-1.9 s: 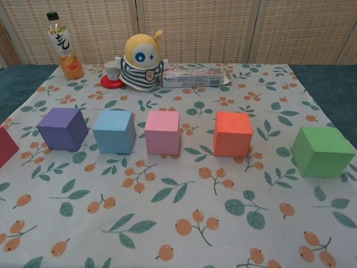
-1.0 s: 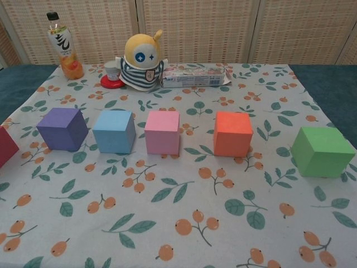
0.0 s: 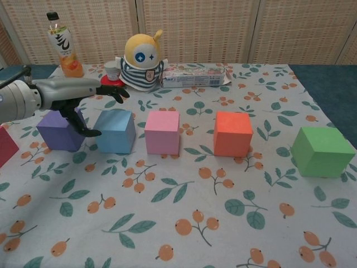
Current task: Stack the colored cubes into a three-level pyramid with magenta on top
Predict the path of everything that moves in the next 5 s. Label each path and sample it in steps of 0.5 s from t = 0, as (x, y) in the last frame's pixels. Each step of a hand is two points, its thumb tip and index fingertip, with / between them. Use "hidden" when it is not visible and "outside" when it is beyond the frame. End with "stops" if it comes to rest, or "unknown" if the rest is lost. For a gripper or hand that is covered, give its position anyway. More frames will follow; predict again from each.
light blue cube: (114, 131) (115, 132) (117, 131) (123, 130) (128, 130) stops
left robot hand: (100, 133)/(129, 97) (108, 137)/(135, 102) (116, 139)/(141, 106) (123, 137)/(148, 104) (129, 137)/(152, 104) (132, 137)/(155, 104) (129, 139)/(153, 105) (110, 129)/(138, 88) (60, 103)/(89, 55) (44, 108)/(75, 57) (40, 111)/(70, 59)
right robot hand: outside outside outside outside outside outside outside outside (304, 133)/(278, 79) (251, 139)/(235, 97) (235, 142)/(221, 108)

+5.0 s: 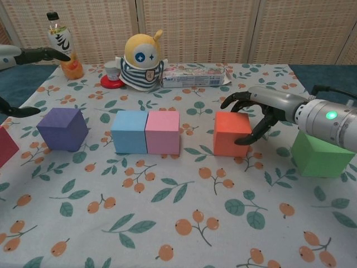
orange cube: (232, 134) (219, 130) (203, 131) (199, 133) (198, 133) (197, 133) (198, 133) (199, 133) (199, 133) (196, 133) (193, 133)
left robot hand: (40, 111)/(70, 59) (40, 107)/(70, 56) (40, 107)/(69, 56) (40, 107)/(69, 57) (41, 109)/(70, 59) (41, 110)/(71, 61) (40, 109)/(69, 59) (34, 105)/(63, 53) (32, 106)/(60, 56) (31, 108)/(58, 58) (30, 108)/(57, 58)
right robot hand: (235, 142)/(221, 108) (222, 137)/(207, 102) (206, 138)/(191, 104) (202, 139)/(188, 105) (200, 140)/(187, 105) (199, 140)/(186, 97) (200, 142)/(185, 95) (213, 128)/(195, 80) (215, 131)/(202, 87) (214, 133)/(203, 93) (214, 132)/(201, 91)

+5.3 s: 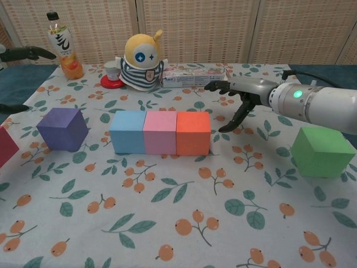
purple cube: (63, 129) (63, 129) (63, 129) (63, 129) (69, 118) (92, 95) (124, 89) (136, 102) (137, 107) (137, 107) (139, 101)
left robot hand: (28, 108)/(56, 57) (33, 107)/(61, 58) (55, 119)/(84, 78) (52, 128)/(77, 95) (53, 123)/(72, 97) (77, 98)/(92, 74) (110, 92)/(123, 66) (123, 103)/(138, 70) (124, 108)/(144, 72) (123, 109)/(151, 76) (129, 106)/(150, 77)
right robot hand: (219, 130)/(205, 88) (249, 108)/(226, 56) (325, 78)/(304, 11) (351, 84)/(329, 16) (355, 87)/(336, 20) (356, 81)/(343, 14) outside outside outside outside outside

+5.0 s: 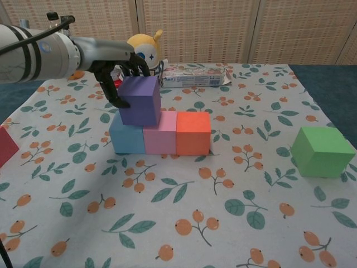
left robot hand: (129, 106)/(150, 77) (131, 108)/(149, 79) (131, 111)/(149, 82) (132, 111)/(150, 82) (133, 111)/(150, 82) (133, 111)/(151, 81) (131, 113)/(152, 79) (109, 101)/(131, 60) (66, 85)/(88, 37) (39, 84)/(59, 33) (24, 79)/(43, 27)
right robot hand: outside outside outside outside outside outside outside outside outside (344, 161)/(317, 115) (335, 166)/(305, 122)

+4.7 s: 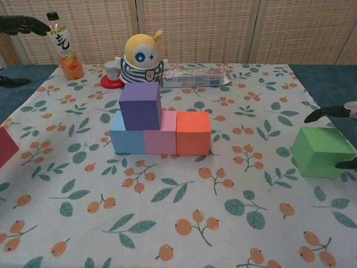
green cube: (322, 152) (322, 153) (285, 110) (229, 99) (200, 102) (186, 105) (184, 106) (181, 106) stops
left robot hand: (30, 81)/(50, 30) (19, 78)/(38, 25) (13, 91)/(33, 43) (19, 105)/(42, 59) (19, 110)/(44, 63) (18, 113)/(44, 65) (18, 114)/(44, 67) stops
right robot hand: (336, 165)/(305, 122) (334, 167)/(305, 122) (296, 123)/(270, 82) (238, 110)/(218, 73) (207, 113)/(190, 77) (192, 115)/(177, 80) (189, 116)/(174, 82) (187, 116)/(172, 82) (185, 117)/(171, 82) stops

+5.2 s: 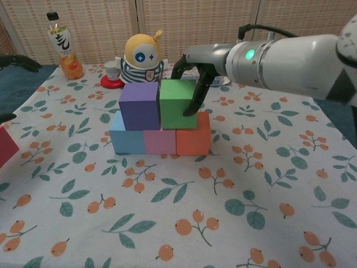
left robot hand: (16, 116)/(41, 66) (16, 117)/(42, 68) (20, 119)/(47, 72) (26, 121)/(54, 76) (56, 135)/(86, 95) (78, 142)/(109, 103) (87, 146)/(119, 108) (90, 147)/(121, 109) (93, 149)/(124, 111) (93, 150)/(123, 112) (83, 145)/(116, 106)
right robot hand: (184, 114)/(171, 80) (183, 116)/(169, 81) (195, 109)/(179, 69) (214, 94)/(199, 48) (217, 97)/(204, 52) (205, 102)/(195, 58) (200, 104)/(189, 60) (197, 105)/(186, 61) (197, 106)/(186, 63) (196, 106)/(185, 63) (205, 101)/(191, 56)

